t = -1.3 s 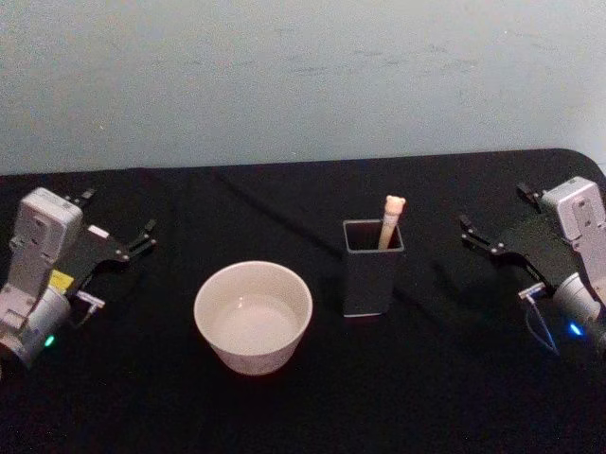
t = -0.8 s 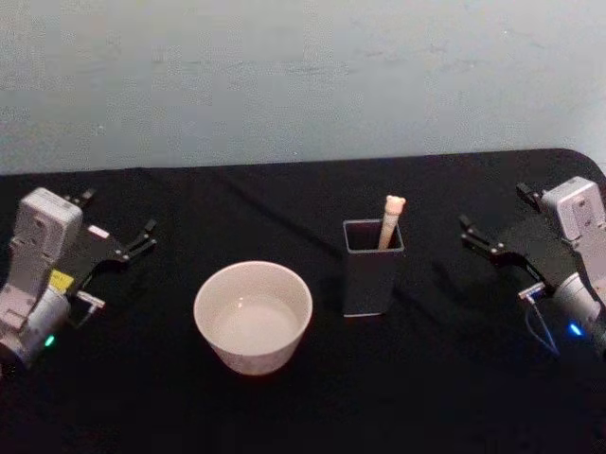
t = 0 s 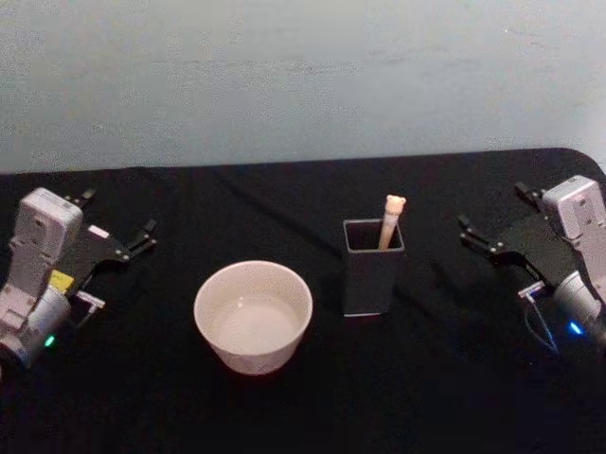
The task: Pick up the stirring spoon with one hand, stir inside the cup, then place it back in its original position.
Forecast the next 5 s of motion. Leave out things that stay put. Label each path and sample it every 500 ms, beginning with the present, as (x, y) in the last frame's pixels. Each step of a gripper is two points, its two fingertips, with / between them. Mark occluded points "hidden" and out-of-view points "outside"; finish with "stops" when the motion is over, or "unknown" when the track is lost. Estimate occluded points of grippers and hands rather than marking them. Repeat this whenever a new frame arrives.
robot's right gripper: (467, 232)/(521, 203) (470, 210)/(526, 186) (446, 175)/(500, 153) (407, 195)/(455, 171) (383, 217)/(428, 191) (378, 223)/(421, 198) (375, 226)/(419, 200) (375, 226)/(419, 200) (379, 222)/(413, 202) (391, 216)/(404, 209) (393, 216)/(403, 210)

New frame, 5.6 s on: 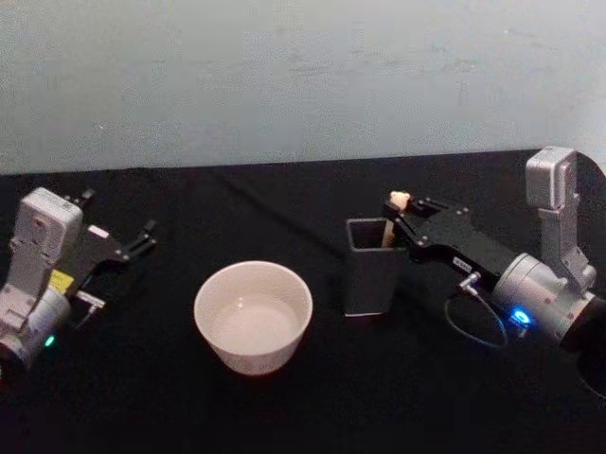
metal spoon with cream bear handle: (383, 247) (382, 237) (386, 204) (382, 171) (351, 165) (311, 201) (296, 244) (282, 272) (268, 287) (255, 299) (244, 298)
robot's right gripper: (391, 214)/(402, 208) (390, 203)/(400, 196) (399, 173)/(409, 166) (404, 126)/(416, 120) (374, 109)/(385, 102) (321, 156)/(331, 147) (298, 208)/(307, 197) (281, 233)/(289, 221) (264, 249)/(272, 237) (247, 263)/(254, 251) (235, 268)/(242, 256)

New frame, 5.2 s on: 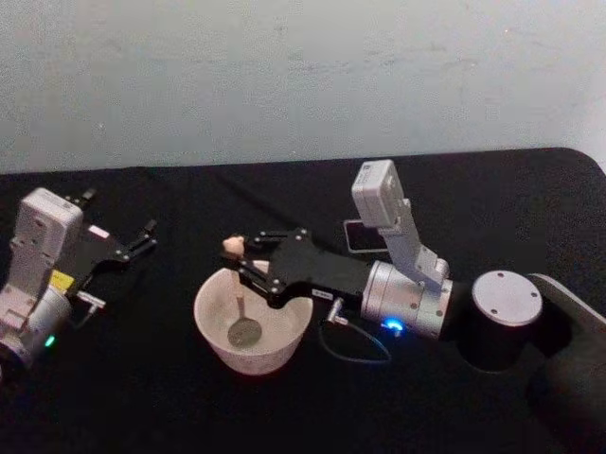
metal spoon with cream bear handle: (240, 294) (255, 271) (277, 288) (256, 314) (244, 288) (261, 274) (269, 290) (248, 313) (241, 285) (261, 276) (258, 298)
robot's right gripper: (231, 260)/(239, 248) (246, 232)/(254, 221) (268, 252)/(276, 240) (249, 282)/(256, 269) (229, 256)/(237, 243) (255, 230)/(263, 219) (270, 259)/(277, 246) (237, 282)/(244, 269) (229, 252)/(236, 240) (256, 239)/(264, 228) (260, 266)/(267, 253)

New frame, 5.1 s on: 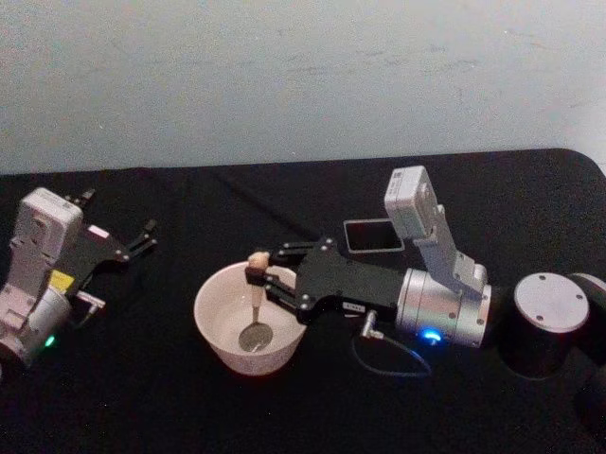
metal spoon with cream bear handle: (257, 304) (241, 311) (243, 282) (260, 266) (271, 245) (274, 215) (302, 193) (335, 172) (369, 165) (388, 168) (391, 182)
robot's right gripper: (255, 272)/(263, 259) (232, 285)/(238, 272) (233, 251)/(241, 240) (261, 240)/(269, 229) (269, 210)/(278, 199) (277, 177)/(286, 166) (304, 149)/(314, 138) (349, 132)/(359, 122) (386, 126)/(397, 118) (407, 128)/(417, 120) (406, 144)/(417, 136)

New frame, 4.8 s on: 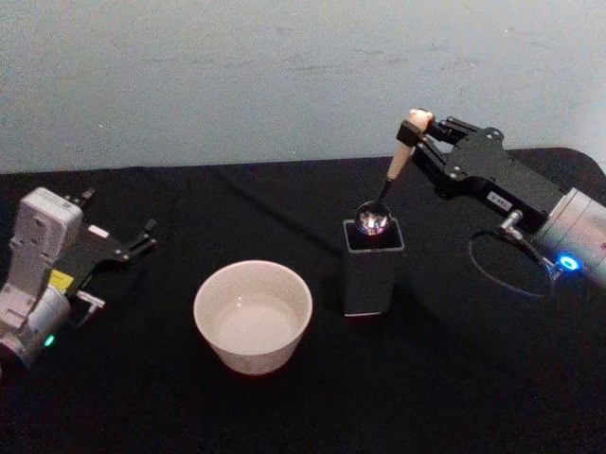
metal spoon with cream bear handle: (393, 175) (387, 193) (380, 215) (379, 236) (379, 248) stops
robot's right gripper: (408, 137)/(419, 129) (401, 153)/(411, 145) (388, 181)/(398, 173) (381, 207)/(391, 199) (381, 217)/(391, 210) (381, 219)/(390, 211) (381, 219)/(391, 211) (371, 224)/(397, 203) (367, 224)/(407, 192) (411, 147)/(467, 119) (447, 191)/(509, 172)

